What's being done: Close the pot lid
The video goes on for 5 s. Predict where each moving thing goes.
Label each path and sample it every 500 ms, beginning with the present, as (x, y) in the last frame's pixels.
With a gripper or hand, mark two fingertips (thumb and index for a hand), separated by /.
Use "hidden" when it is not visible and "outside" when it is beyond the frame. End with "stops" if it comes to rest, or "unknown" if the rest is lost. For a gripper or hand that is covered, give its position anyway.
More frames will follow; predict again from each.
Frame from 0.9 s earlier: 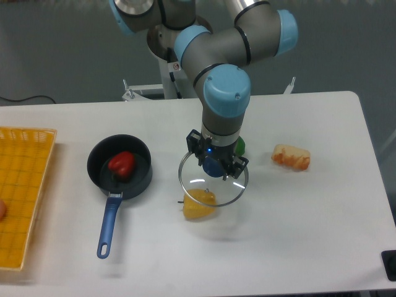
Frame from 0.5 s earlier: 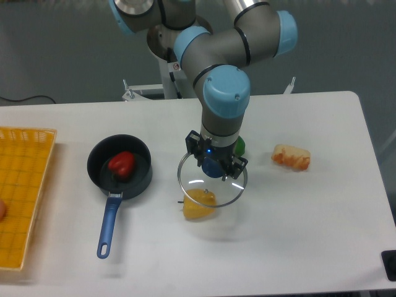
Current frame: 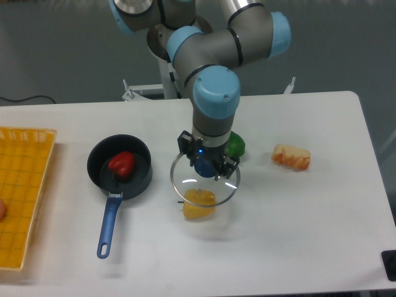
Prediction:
glass lid with blue knob: (205, 178) (175, 179) (151, 171) (130, 165) (114, 163) (112, 161) (113, 161) (115, 161) (117, 159) stops
gripper: (216, 176)/(197, 164) (185, 179)/(166, 169) (160, 168)/(142, 157) (137, 164)/(119, 154) (117, 163)/(101, 152) (116, 162)/(100, 151) (115, 162)/(100, 151) (117, 162)/(103, 150) (121, 160)/(107, 148) stops

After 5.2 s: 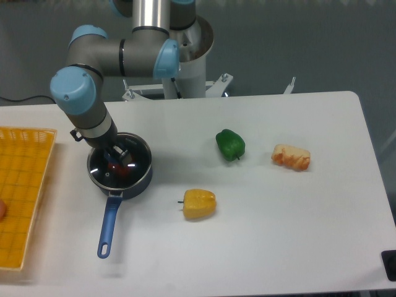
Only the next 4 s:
human hand: outside outside outside outside outside outside outside (118, 234)/(135, 219) (139, 231)/(152, 218)
gripper: (123, 162)/(108, 150) (123, 162)/(108, 150) (124, 164)/(106, 149) (126, 166)/(103, 147) (128, 171)/(103, 152) (154, 172)/(129, 152) (194, 160)/(170, 138) (252, 141)/(230, 115) unknown

